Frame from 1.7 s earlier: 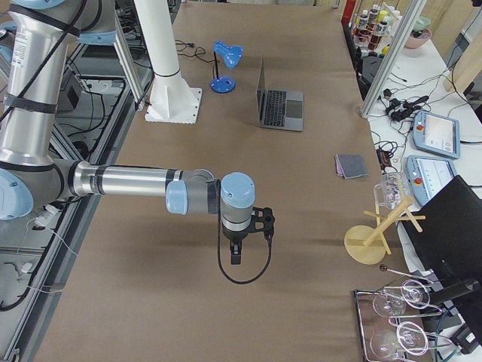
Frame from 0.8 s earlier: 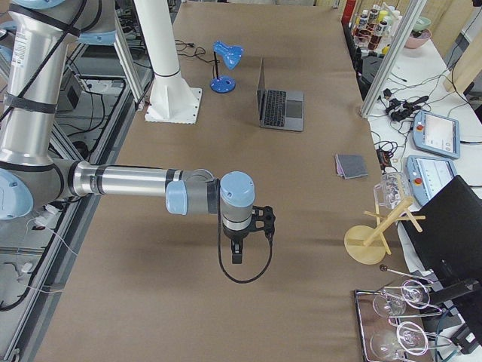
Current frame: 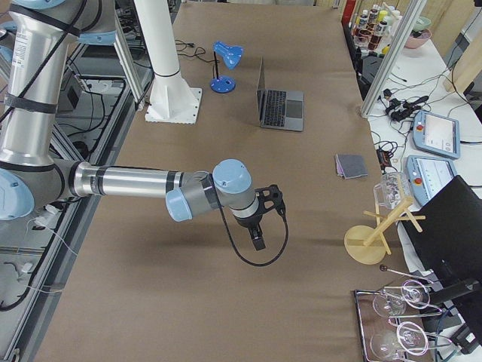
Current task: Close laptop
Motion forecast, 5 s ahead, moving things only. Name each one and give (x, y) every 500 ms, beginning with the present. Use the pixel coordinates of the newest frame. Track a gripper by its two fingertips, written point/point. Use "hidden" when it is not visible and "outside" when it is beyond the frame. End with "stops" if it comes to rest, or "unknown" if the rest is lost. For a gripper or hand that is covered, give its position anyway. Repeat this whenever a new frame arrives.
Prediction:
robot's left gripper: outside outside (291, 5)/(282, 9) (283, 29)/(276, 30) (265, 47)/(259, 45) (250, 61)/(244, 58) (245, 68)/(244, 67) (245, 69)/(245, 69) (248, 69)/(248, 69) (258, 65)/(258, 65) (262, 66)/(262, 66)
robot's right gripper: (254, 220)/(262, 244) (264, 200)/(272, 224) (268, 164)/(274, 186) (260, 128)/(262, 148) (243, 110)/(243, 126) (235, 100)/(235, 112) (237, 100)/(237, 100) (242, 94)/(242, 94) (247, 94)/(247, 94) (253, 92)/(253, 92) (259, 92)/(259, 92)

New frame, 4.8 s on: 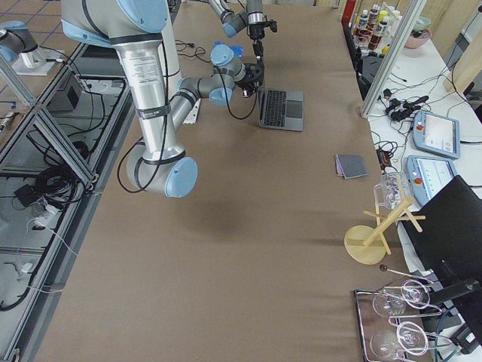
grey laptop: (276, 103) (277, 103) (278, 103) (280, 103) (281, 104) (282, 105) (282, 107) stops
robot's left gripper: (261, 66)/(261, 66) (263, 66)/(263, 66) (270, 67)/(270, 67) (280, 67)/(280, 67) (287, 71)/(287, 71) (294, 76)/(294, 76) (298, 83)/(298, 83) (299, 84)/(299, 84) (295, 81)/(295, 81) (292, 63)/(292, 64) (291, 29)/(288, 35)
robot's right gripper: (256, 92)/(256, 92) (263, 92)/(263, 92) (268, 94)/(268, 94) (274, 96)/(274, 96) (286, 99)/(286, 99) (292, 103)/(292, 103) (294, 111)/(294, 111) (295, 110)/(295, 110) (294, 103)/(294, 103) (290, 101)/(288, 109) (281, 113)/(279, 128)

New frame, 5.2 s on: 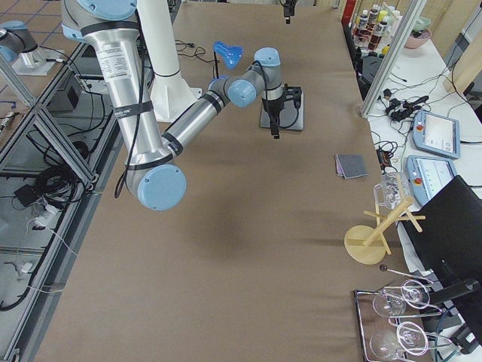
robot's left gripper: (292, 17)/(288, 24) outside/(292, 3) outside outside outside outside outside stops
robot's right gripper: (278, 122)/(277, 138) (273, 148)/(276, 166) (259, 196)/(264, 219) (239, 225)/(242, 251) (235, 230)/(237, 256) (236, 228)/(238, 254) (236, 228)/(238, 254) (236, 226)/(238, 252) (236, 225)/(238, 251) (237, 222)/(240, 248) (237, 217)/(239, 243)

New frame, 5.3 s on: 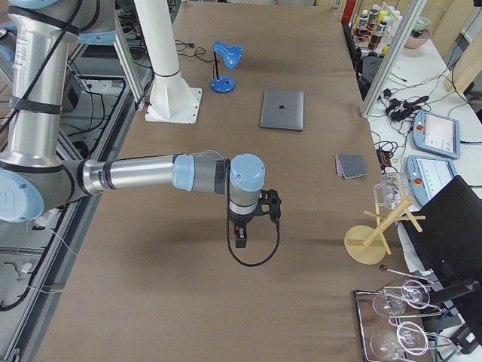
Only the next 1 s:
robot's right gripper: (237, 216)/(239, 242) (230, 215)/(231, 242) (223, 218)/(223, 244)

